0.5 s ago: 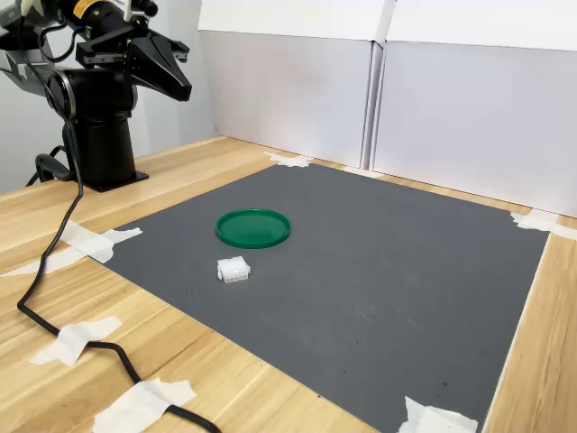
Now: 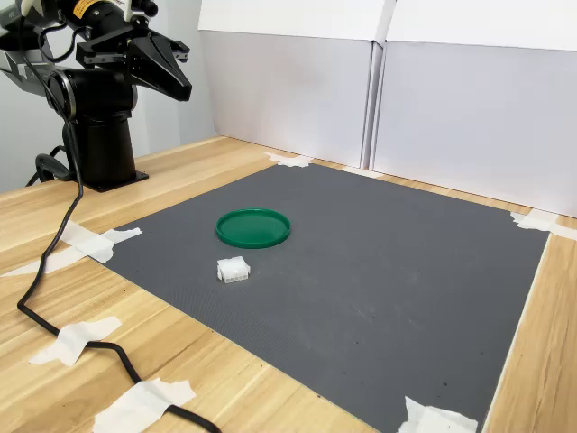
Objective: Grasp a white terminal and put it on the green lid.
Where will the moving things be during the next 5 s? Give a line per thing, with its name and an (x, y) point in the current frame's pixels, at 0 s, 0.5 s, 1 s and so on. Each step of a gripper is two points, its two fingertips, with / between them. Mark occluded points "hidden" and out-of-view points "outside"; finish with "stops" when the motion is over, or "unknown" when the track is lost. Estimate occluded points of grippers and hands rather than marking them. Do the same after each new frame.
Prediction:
gripper: (186, 95)/(186, 95) (186, 95)/(186, 95) (191, 91)/(191, 91) (210, 103)/(210, 103) (205, 105)/(202, 105) (231, 114)/(205, 123) (208, 120)/(189, 141) (206, 156)/(192, 180) (224, 183)/(222, 208) (230, 201)/(234, 227) (222, 240)/(227, 275)

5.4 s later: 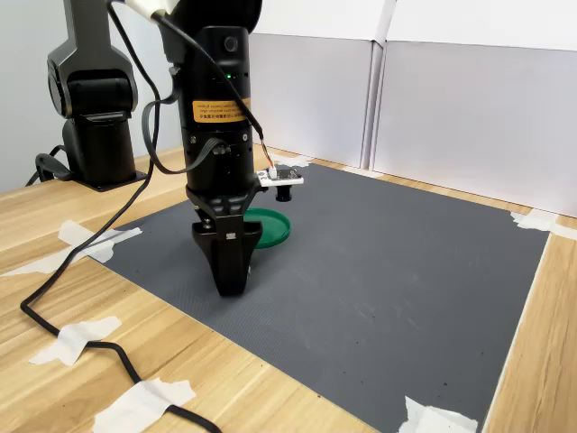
white terminal connector: (234, 270) (234, 271) (243, 253) (244, 198) (247, 179) (250, 205) (250, 219) (250, 227) stops
gripper: (224, 256)/(231, 293) (223, 257)/(228, 286) (238, 246)/(241, 260) (243, 155)/(249, 165) (238, 180)/(243, 189) (247, 200)/(251, 209) (244, 194)/(253, 213) (247, 159)/(252, 168) (248, 50)/(248, 50) (221, 38)/(221, 38) (198, 73)/(198, 73)

